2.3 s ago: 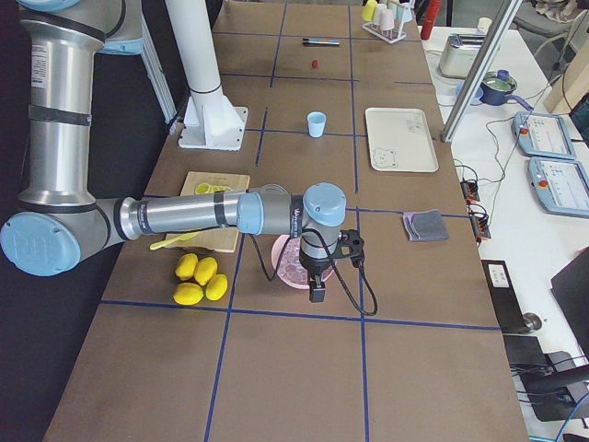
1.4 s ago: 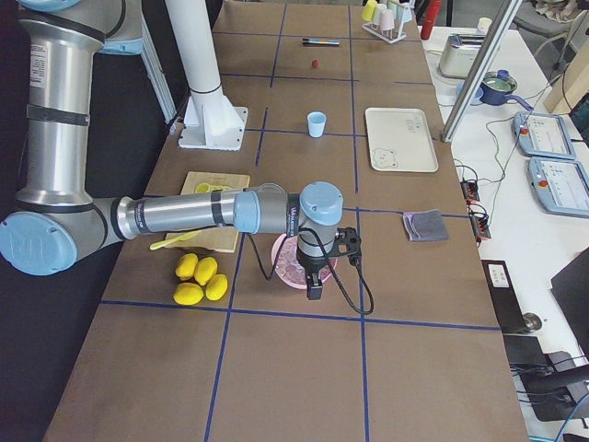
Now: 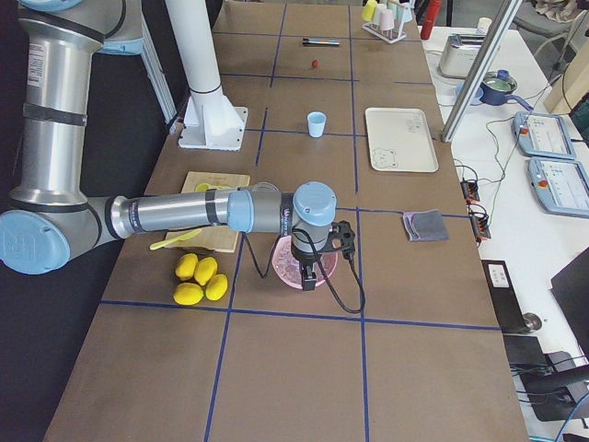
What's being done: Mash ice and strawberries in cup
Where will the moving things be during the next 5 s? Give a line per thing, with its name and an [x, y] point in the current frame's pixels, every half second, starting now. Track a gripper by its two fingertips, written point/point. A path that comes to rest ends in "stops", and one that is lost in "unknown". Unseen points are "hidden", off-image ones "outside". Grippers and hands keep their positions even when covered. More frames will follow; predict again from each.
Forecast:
clear ice cube: hidden [293, 253] [293, 253] [293, 253] [293, 253] [293, 253] [293, 253] [293, 253] [293, 253] [299, 234] [310, 195]
robot's right gripper: [302, 253]/[306, 284] [305, 234]/[303, 264] [301, 223]/[293, 249] [302, 223]/[289, 244] [301, 232]/[287, 251] [300, 238]/[286, 257] [302, 239]/[288, 257] [304, 241]/[291, 258] [303, 243]/[292, 258] [300, 246]/[295, 253] [308, 214]/[304, 221]

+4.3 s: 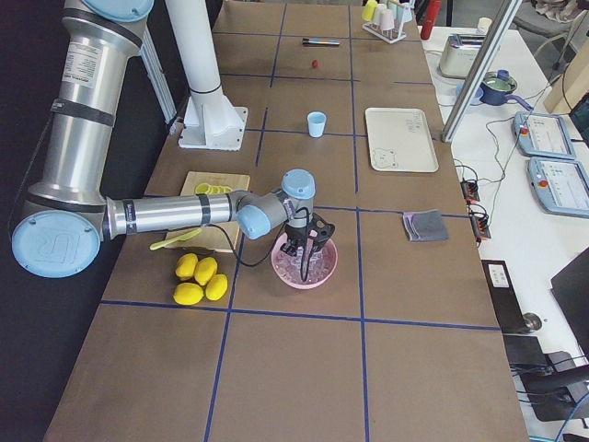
clear ice cube: [293, 253] [305, 215] [316, 176] [323, 155] hidden hidden hidden hidden hidden hidden hidden
robot's right gripper: [301, 246]/[294, 255] [302, 235]/[297, 242] [320, 187]/[315, 193] [323, 127]/[318, 133] [322, 101]/[317, 106] [318, 101]/[314, 106] [319, 105]/[313, 112] [326, 109]/[314, 121] [330, 154]/[320, 169] [322, 199]/[317, 224] [318, 221]/[320, 246]

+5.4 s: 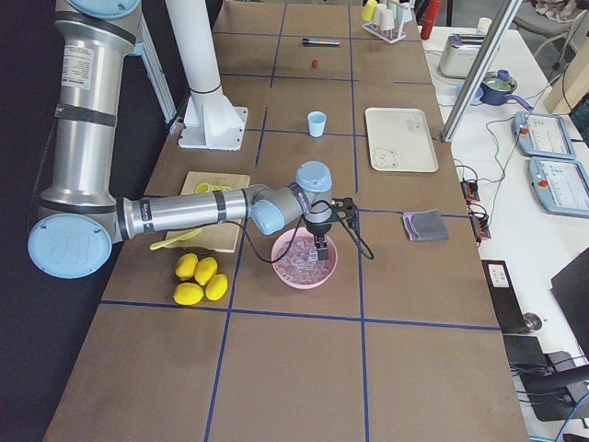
clear ice cube: [316, 261] [316, 261] [316, 261] [316, 261] [316, 259] [316, 216] [316, 172] [311, 131] hidden hidden hidden
robot's right gripper: [319, 233]/[323, 258] [316, 238]/[321, 263] [312, 241]/[316, 265] [310, 245]/[314, 266] [312, 253]/[313, 258] [319, 230]/[320, 236] [319, 171]/[319, 176] [310, 121]/[309, 126] [314, 109]/[312, 114] [316, 108]/[313, 117] [317, 101]/[311, 119]

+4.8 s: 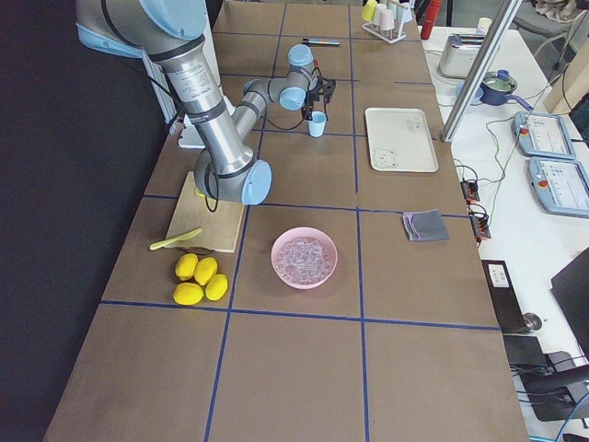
clear ice cube: [304, 266] [304, 266] [304, 266] [304, 266] [304, 266] [304, 266] [304, 266] [304, 265] [305, 262] [306, 259] [314, 211]
robot's right gripper: [317, 103]/[311, 119] [318, 115]/[311, 134] [316, 171]/[312, 193] [302, 226]/[306, 251] [301, 238]/[307, 262] [300, 239]/[306, 264] [297, 245]/[303, 269] [295, 249]/[301, 271] [296, 255]/[300, 271] [301, 255]/[303, 261] [317, 218]/[319, 224]

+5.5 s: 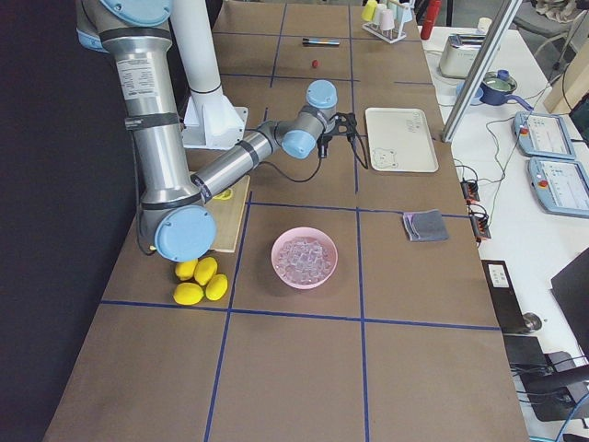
robot's left gripper: outside/[324, 3] outside/[325, 3] outside/[326, 1] outside/[326, 1] outside [332, 9]/[330, 15] [322, 41]/[321, 48] [317, 51]/[316, 59] [316, 56]/[316, 65] [315, 62]/[314, 71] [314, 62]/[314, 71]
robot's right gripper: [323, 150]/[323, 156] [316, 114]/[314, 119] [314, 107]/[312, 111] [320, 109]/[315, 117] [323, 102]/[314, 118] [325, 128]/[315, 148] [322, 157]/[314, 180] [320, 166]/[312, 189] stops

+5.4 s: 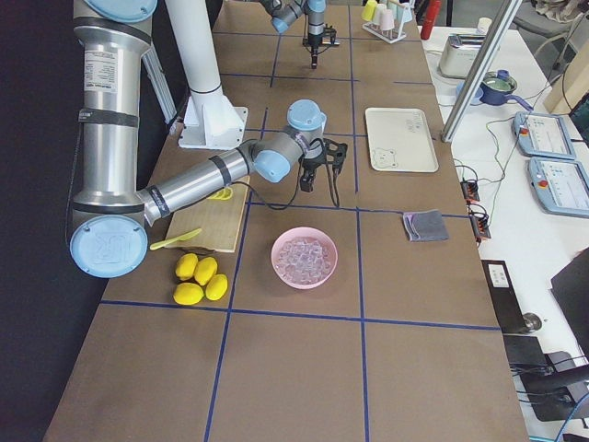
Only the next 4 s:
red strawberry: [315, 64] [314, 69] [312, 75] [307, 90] hidden hidden hidden hidden hidden
robot's left gripper: [314, 63]/[314, 70] [315, 65]/[315, 68] [316, 72]/[316, 74] [303, 98]/[304, 100] [309, 107]/[310, 110] [315, 108]/[316, 111] [316, 107]/[317, 112] [316, 102]/[318, 109] [314, 70]/[314, 77]

